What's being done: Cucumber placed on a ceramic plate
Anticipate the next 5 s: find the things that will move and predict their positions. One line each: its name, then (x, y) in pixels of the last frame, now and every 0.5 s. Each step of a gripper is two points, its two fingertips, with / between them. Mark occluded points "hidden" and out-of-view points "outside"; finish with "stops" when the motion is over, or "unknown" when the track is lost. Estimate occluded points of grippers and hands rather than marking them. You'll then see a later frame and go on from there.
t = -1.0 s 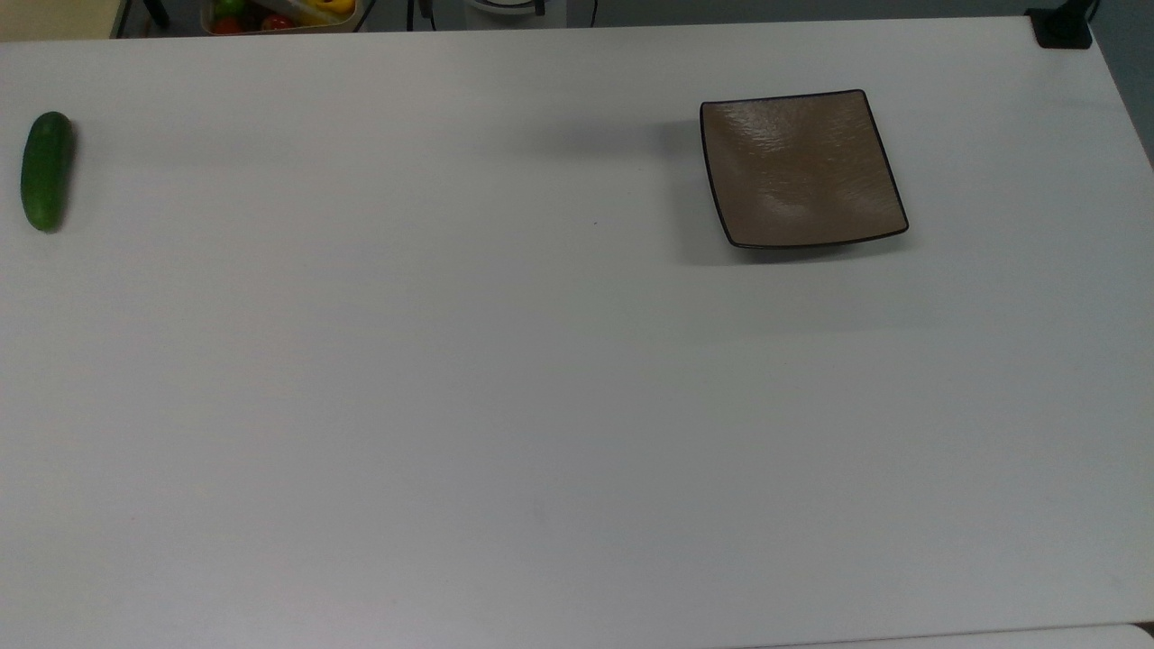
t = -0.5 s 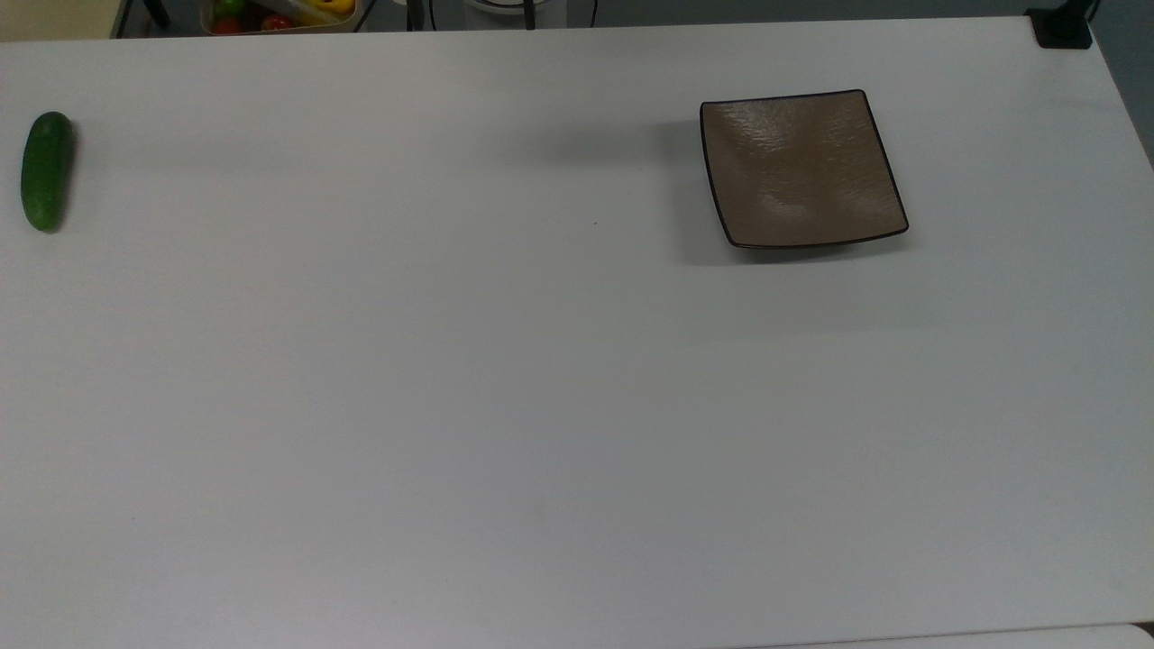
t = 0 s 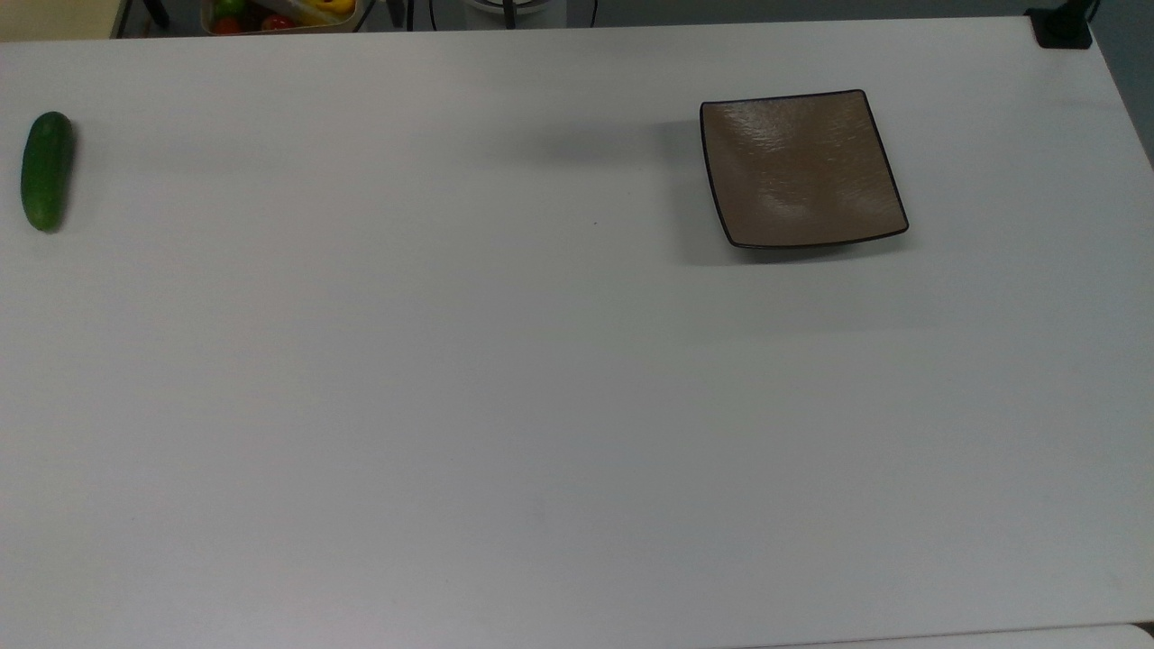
green cucumber: (47, 171) (47, 171) (47, 171) (47, 171) (47, 171) (47, 171) (45, 171) (43, 171) (73, 152) (201, 83) (456, 45)
black two-finger gripper: (398, 25)/(510, 27) (350, 39)/(463, 27) (184, 59)/(294, 49) (64, 102)/(167, 101) (14, 144)/(107, 149) (0, 158)/(84, 165) (13, 161)/(73, 169) (22, 162)/(67, 169) (49, 142)/(98, 147) (176, 74)/(230, 76) (427, 38)/(481, 31)

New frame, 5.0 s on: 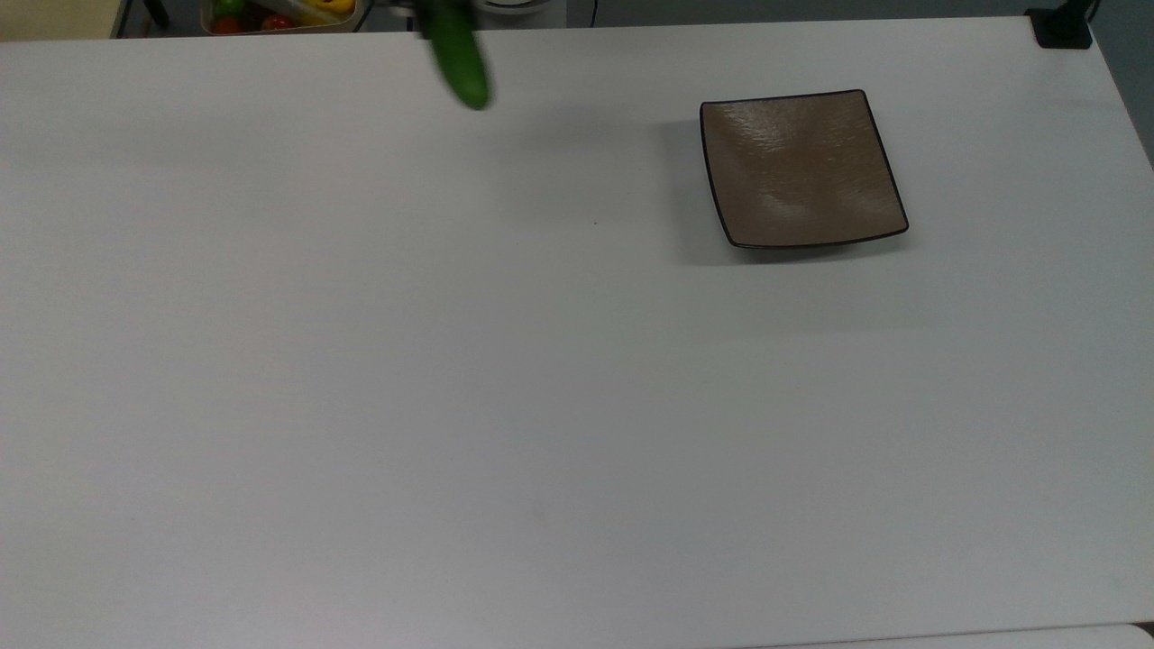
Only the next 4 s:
green cucumber: (453, 45) (649, 54) (751, 131) (806, 180) (817, 189) (800, 188) stops
black two-finger gripper: (424, 38)/(478, 31) (618, 45)/(671, 38) (724, 119)/(770, 114) (782, 168)/(825, 165) (791, 180)/(833, 175) (773, 179)/(847, 175) (777, 149)/(857, 149) (730, 40)/(829, 43) outside

